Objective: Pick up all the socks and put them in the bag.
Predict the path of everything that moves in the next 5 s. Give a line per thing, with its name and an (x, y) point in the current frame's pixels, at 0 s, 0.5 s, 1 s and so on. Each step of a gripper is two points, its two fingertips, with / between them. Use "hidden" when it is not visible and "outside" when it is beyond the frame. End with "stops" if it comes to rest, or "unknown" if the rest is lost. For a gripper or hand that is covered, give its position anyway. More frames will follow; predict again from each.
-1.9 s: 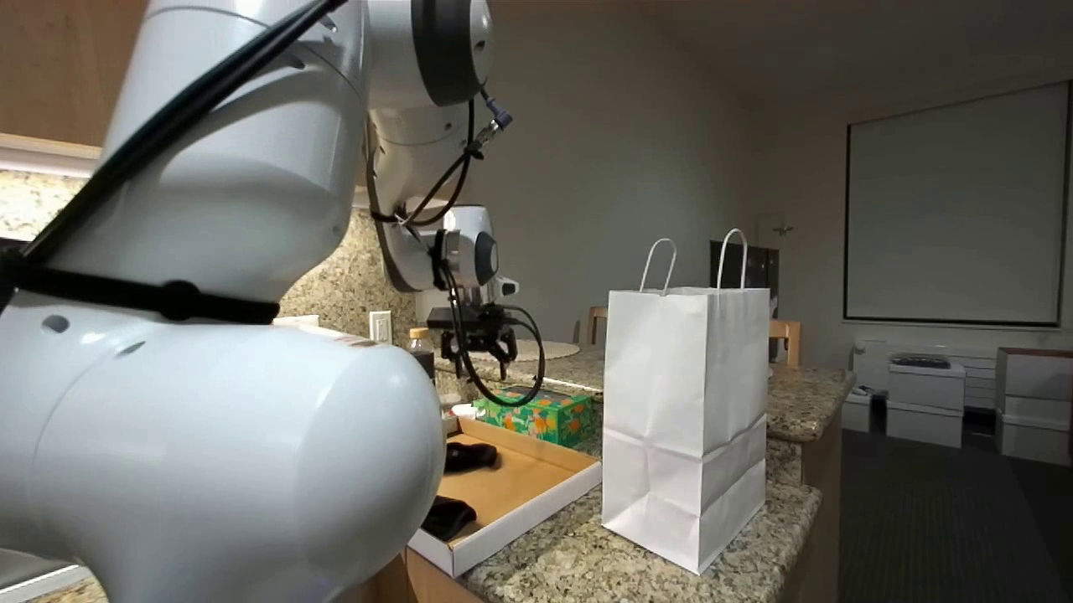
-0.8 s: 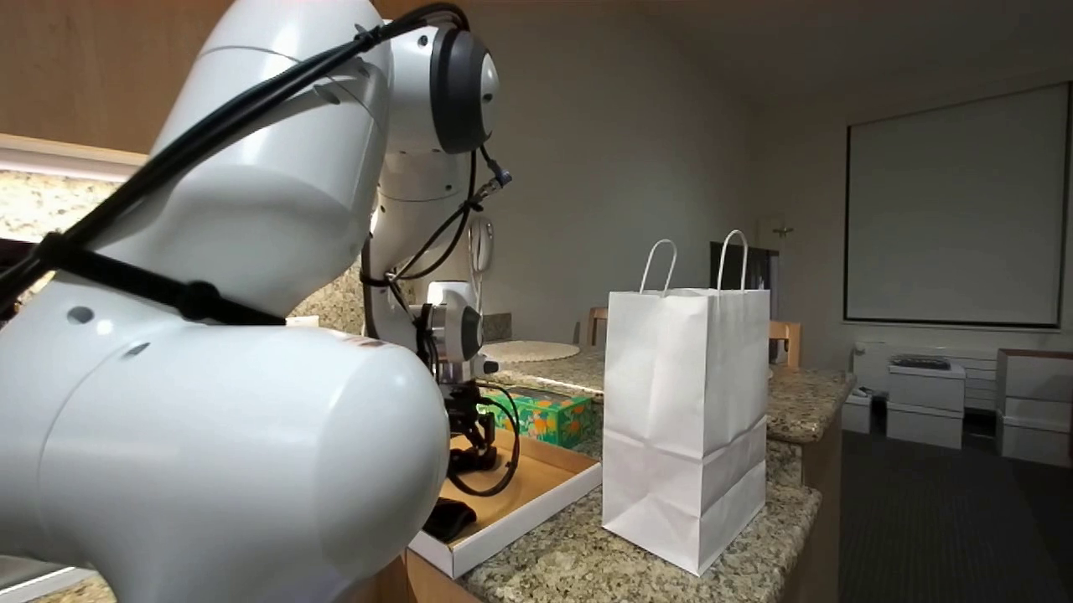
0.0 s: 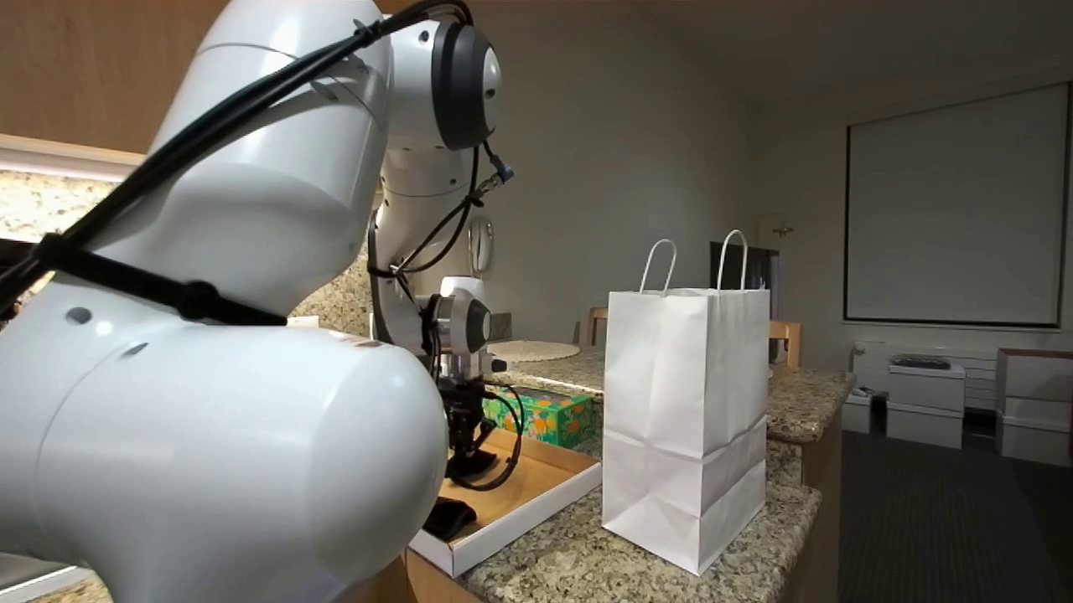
black sock: (469, 464) (497, 376) (528, 286) (601, 185) (696, 147) hidden hidden hidden hidden hidden hidden
gripper: (465, 468)/(460, 467) (490, 395)/(486, 395) (526, 288)/(521, 289) (598, 188)/(592, 189) (698, 154)/(691, 155) (695, 208)/(686, 208) (702, 204)/(663, 203) (603, 159)/(548, 160) (527, 240)/(479, 239) (515, 352)/(466, 350) (478, 439)/(430, 424)

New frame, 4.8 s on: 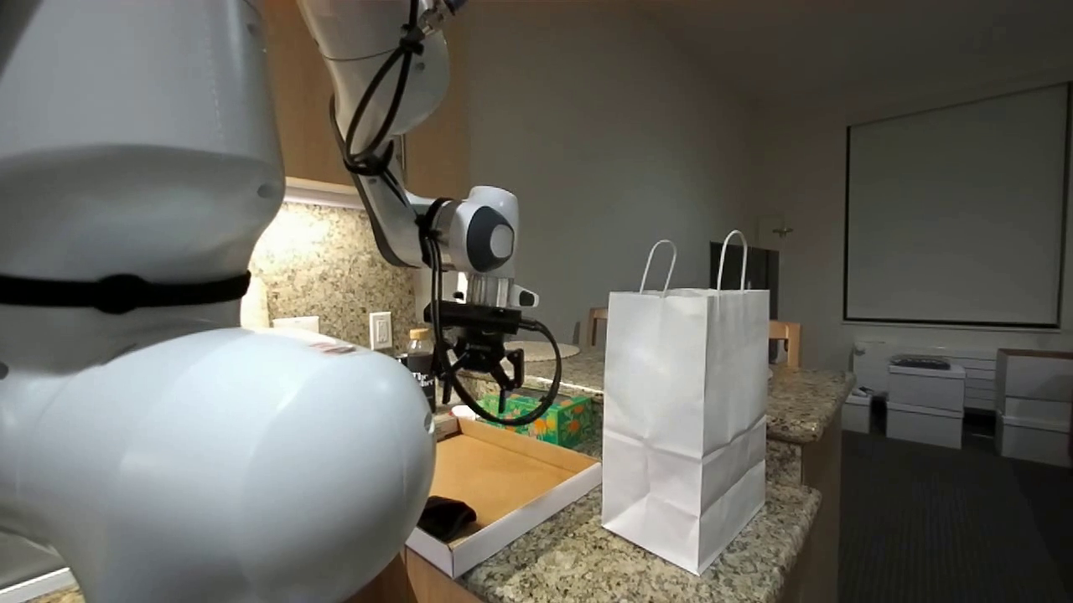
gripper: (499, 411)/(448, 404) (473, 467)/(427, 447) (473, 504)/(431, 476) (462, 529)/(427, 503) (458, 522)/(443, 510) (454, 512)/(451, 509) (476, 419)/(471, 417) (467, 365)/(454, 360) (478, 434)/(443, 421) (491, 483)/(447, 469) (473, 505)/(431, 490)

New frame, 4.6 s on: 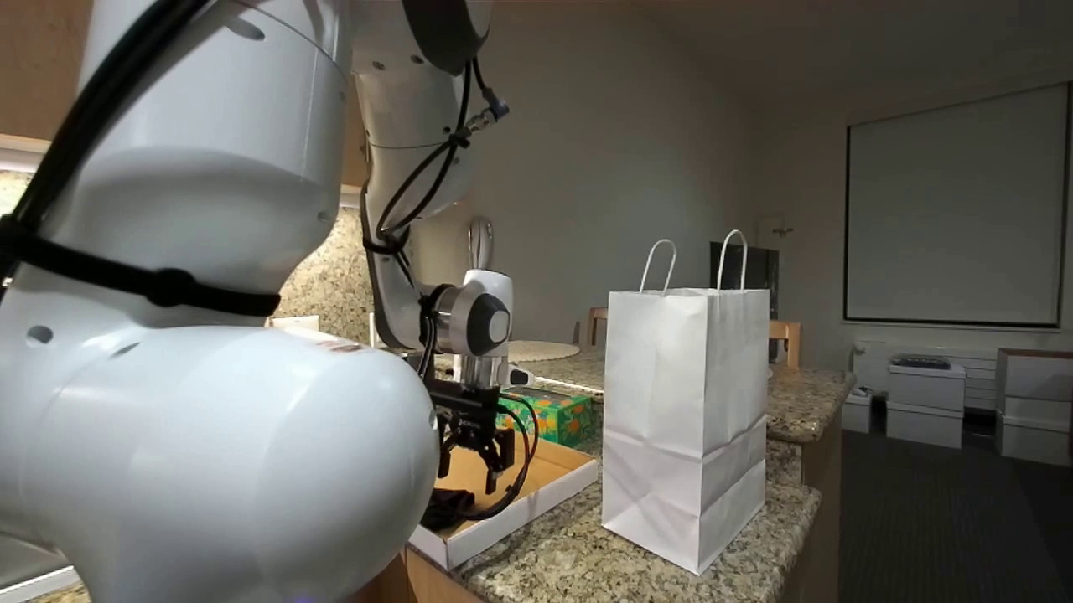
black sock: (439, 508) (443, 508) (446, 509) (450, 505) (464, 431) (503, 294) (555, 179) hidden hidden hidden hidden
gripper: (488, 492)/(445, 478) (470, 509)/(428, 494) (461, 518)/(431, 506) (458, 516)/(450, 513) (473, 442)/(467, 441) (512, 296)/(505, 297) (576, 175)/(568, 177) (663, 144)/(655, 146) (685, 197)/(676, 198) (702, 219)/(662, 221) (678, 206)/(620, 209)

